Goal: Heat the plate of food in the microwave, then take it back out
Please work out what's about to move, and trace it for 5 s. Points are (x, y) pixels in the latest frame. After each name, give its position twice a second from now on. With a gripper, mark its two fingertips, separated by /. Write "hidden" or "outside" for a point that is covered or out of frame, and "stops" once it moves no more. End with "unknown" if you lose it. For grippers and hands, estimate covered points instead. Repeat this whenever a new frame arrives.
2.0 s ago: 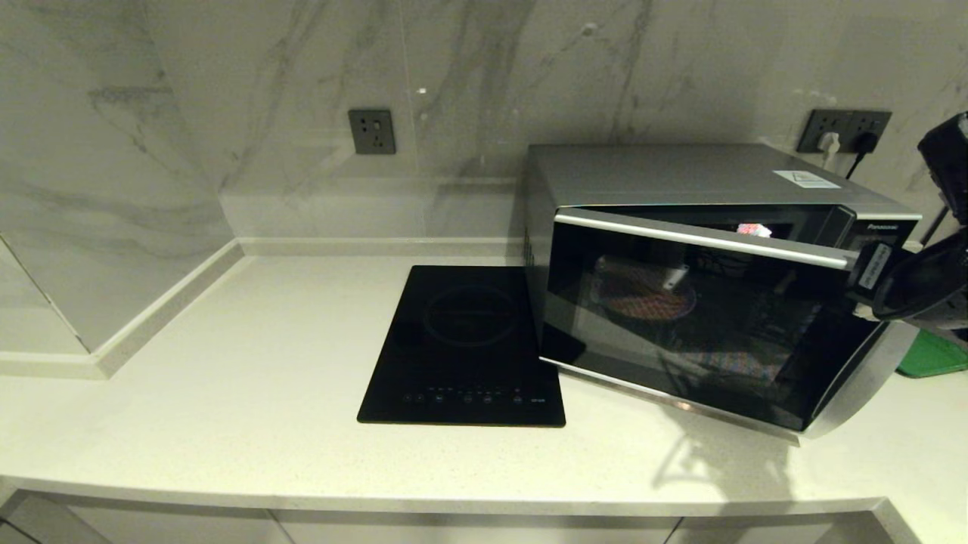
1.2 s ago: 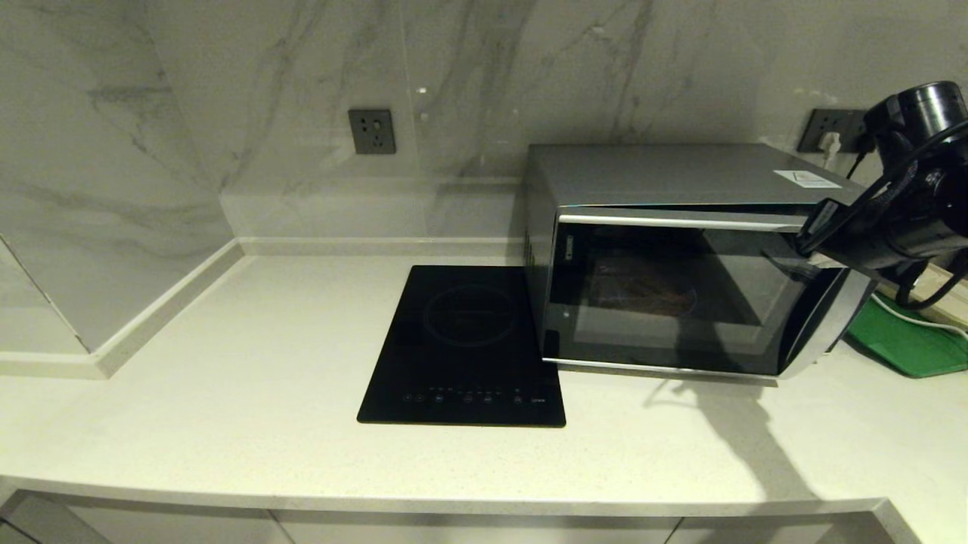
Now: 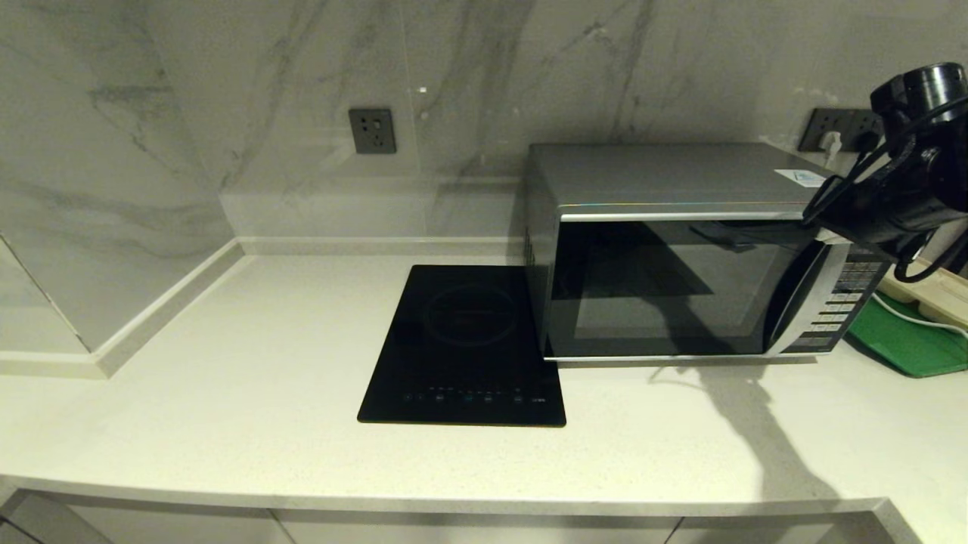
robot's right gripper: (805, 228)/(807, 229) (958, 248)/(961, 250) outside outside outside outside outside outside (931, 367)/(931, 369) (871, 365)/(871, 367) (843, 360)/(844, 361)

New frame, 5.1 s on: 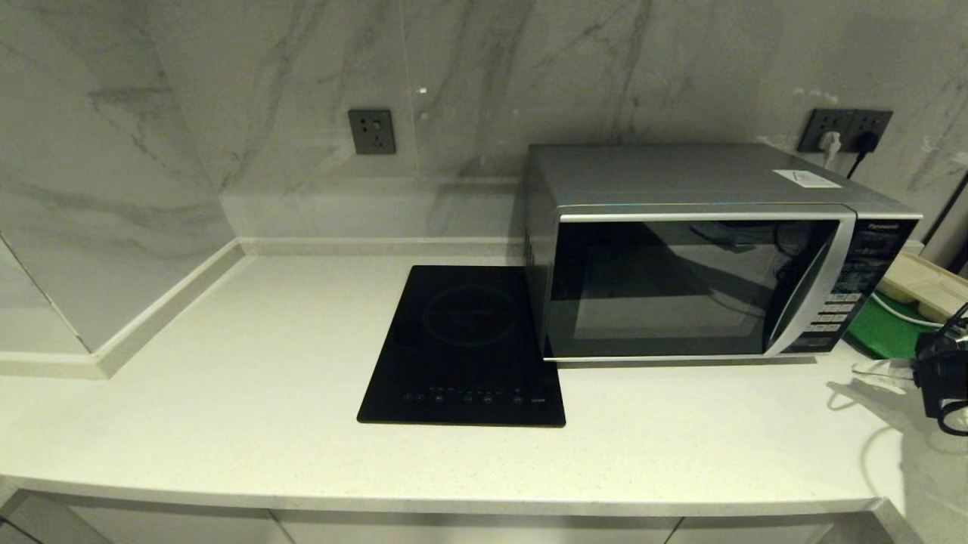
robot's right gripper: (838, 359)/(838, 361) (814, 349)/(814, 351) (811, 339)/(811, 340) (806, 339)/(806, 340) (801, 334)/(801, 335) (800, 333)/(800, 335) (799, 332)/(800, 334) (800, 333)/(801, 334) (845, 365)/(846, 366) (925, 335)/(927, 336) (959, 239)/(961, 240)

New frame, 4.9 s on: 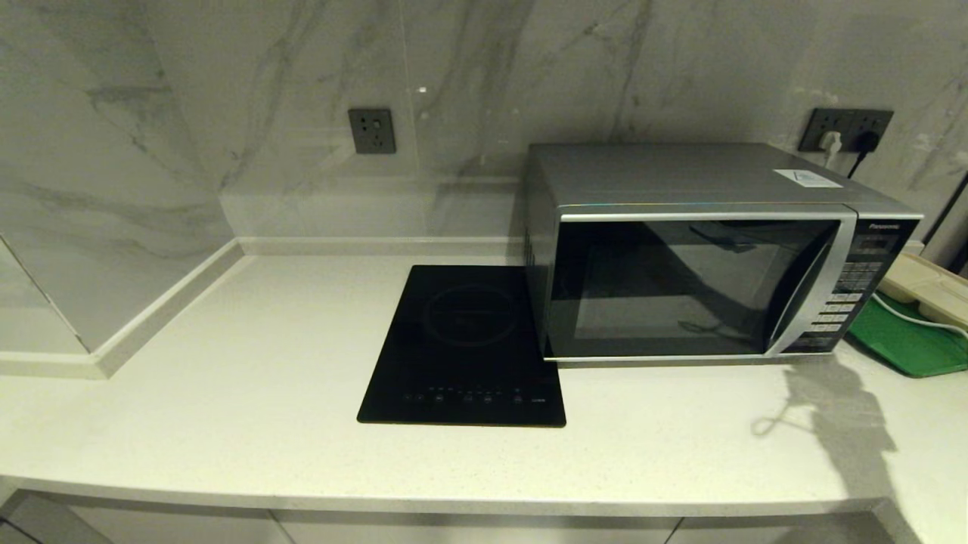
robot's right gripper: (957, 255)/(959, 256) outside outside outside outside outside outside outside outside outside outside

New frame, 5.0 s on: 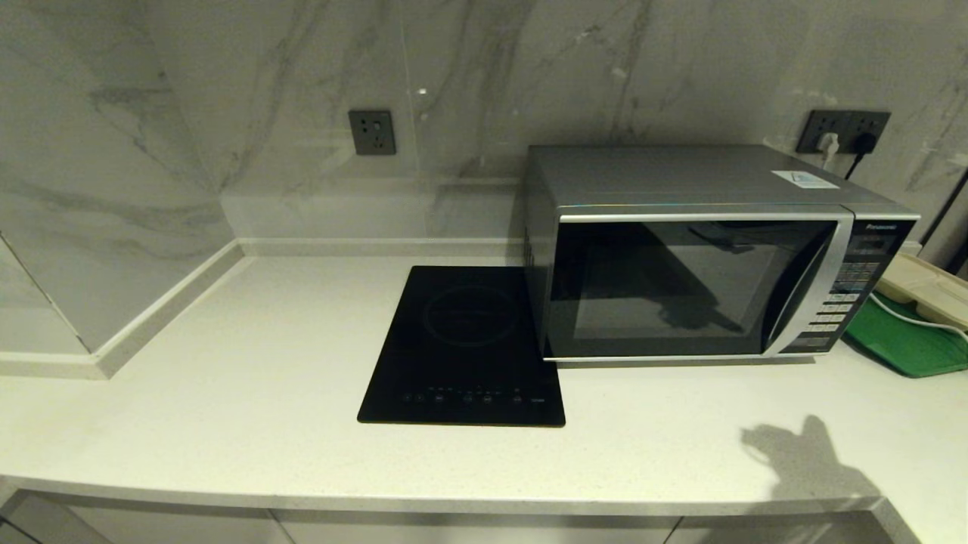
robot's right gripper: outside (868, 245)/(871, 245) (782, 281)/(791, 280) (743, 294)/(801, 295) (756, 296)/(828, 306) (755, 295)/(828, 308) (767, 291)/(839, 305) (778, 291)/(851, 308) (789, 292)/(861, 310) (798, 294)/(872, 315) (811, 296)/(891, 319)

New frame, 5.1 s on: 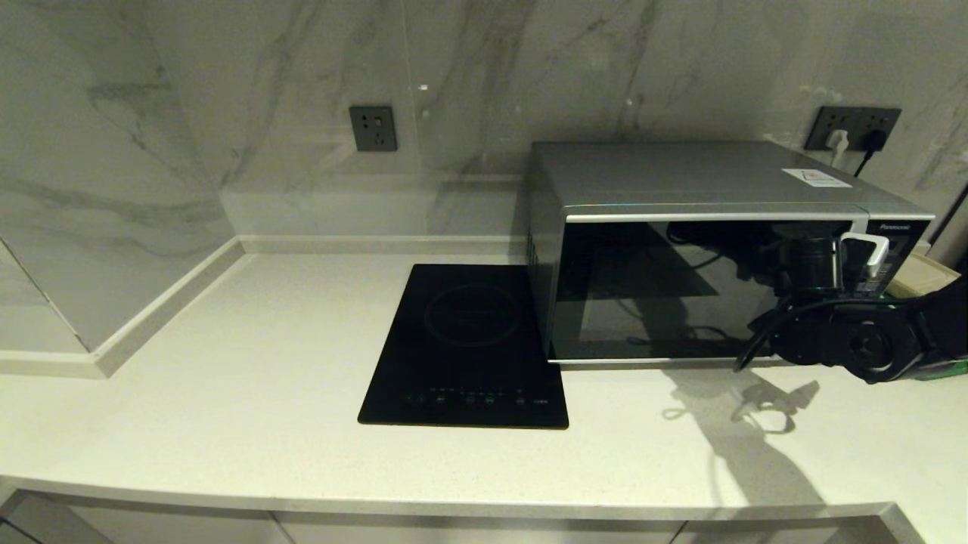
microwave door: (702, 289) (708, 296) (705, 295) (705, 295) (705, 295) (705, 295) (705, 295) (705, 295) (710, 299) (716, 305) (721, 310)
robot's right gripper: (813, 295)/(894, 319) (824, 303)/(911, 330) (767, 311)/(836, 325) (857, 287)/(859, 288) (873, 264)/(875, 266) (804, 176)/(806, 177) (791, 176)/(793, 177) (797, 195)/(798, 196) (789, 198)/(790, 199) (785, 205)/(787, 206) (810, 215)/(811, 216)

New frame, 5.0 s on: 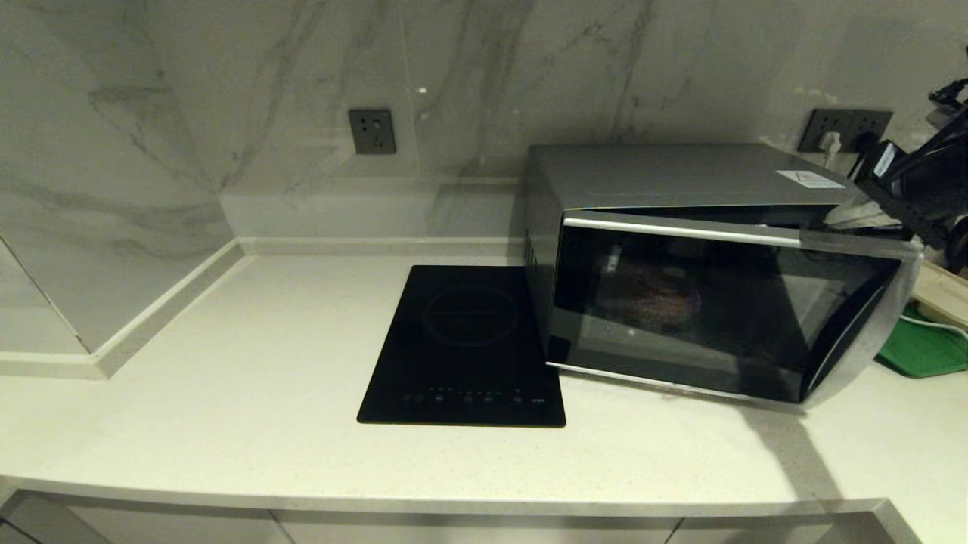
microwave door: (721, 310) (738, 335) (743, 356) (745, 376) (744, 396) (713, 416) (666, 431) (625, 439) (595, 440) stops
robot's right gripper: (810, 215)/(811, 216) (862, 207)/(864, 208) (879, 280)/(880, 281) (868, 328)/(869, 328) (819, 339)/(821, 339) (770, 378)/(772, 377) (731, 409)/(732, 408) (718, 431)/(719, 429) (739, 365)/(741, 365) (707, 323)/(709, 324) (676, 312)/(707, 330)

